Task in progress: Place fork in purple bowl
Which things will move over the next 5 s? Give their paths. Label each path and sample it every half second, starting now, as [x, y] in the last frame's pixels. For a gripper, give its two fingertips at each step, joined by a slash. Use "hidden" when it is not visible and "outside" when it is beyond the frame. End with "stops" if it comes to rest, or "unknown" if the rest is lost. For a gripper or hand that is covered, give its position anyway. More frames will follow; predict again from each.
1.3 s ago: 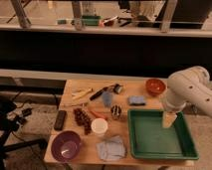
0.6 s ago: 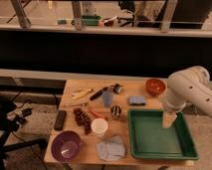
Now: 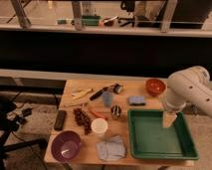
robot's right gripper: [165, 124]/[159, 100] [165, 124]/[159, 100] [165, 124]/[159, 100] [154, 125]/[150, 101] [132, 123]/[127, 99] [121, 122]/[114, 98] [120, 122]/[114, 99] [106, 123]/[99, 99] [80, 120]/[73, 97] [74, 119]/[67, 97] [72, 118]/[65, 97]

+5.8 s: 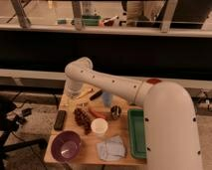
robot's right gripper: [69, 112]/[63, 93] [71, 112]/[65, 94] [70, 110]/[63, 92] [70, 110]/[63, 92] [69, 109]/[63, 91] [70, 106]/[64, 89] [73, 107]/[67, 89] [74, 106]/[68, 89] [73, 104]/[66, 87] [73, 106]/[67, 90] [73, 108]/[67, 91]

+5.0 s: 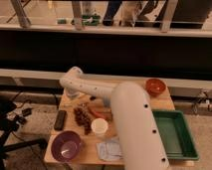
robot's right gripper: [73, 108]/[67, 91] [74, 109]/[68, 92] [75, 109]/[69, 93] [75, 106]/[71, 95] [75, 106]/[71, 96] [75, 107]/[72, 96] [75, 107]/[72, 97] [75, 109]/[72, 99] [75, 108]/[73, 102] [74, 107]/[73, 105] [72, 105]/[71, 103]

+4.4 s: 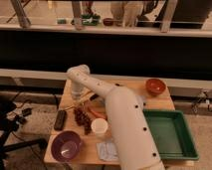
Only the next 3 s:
metal fork: [75, 106] [73, 103] [72, 100] [69, 96] [64, 101] [58, 107] [57, 108]
robot's right gripper: [74, 107]/[73, 105] [72, 106]/[71, 103] [71, 102]/[71, 99] [69, 97]/[68, 94] [63, 103]/[62, 99] [57, 109]/[56, 105] [56, 110]/[55, 106]

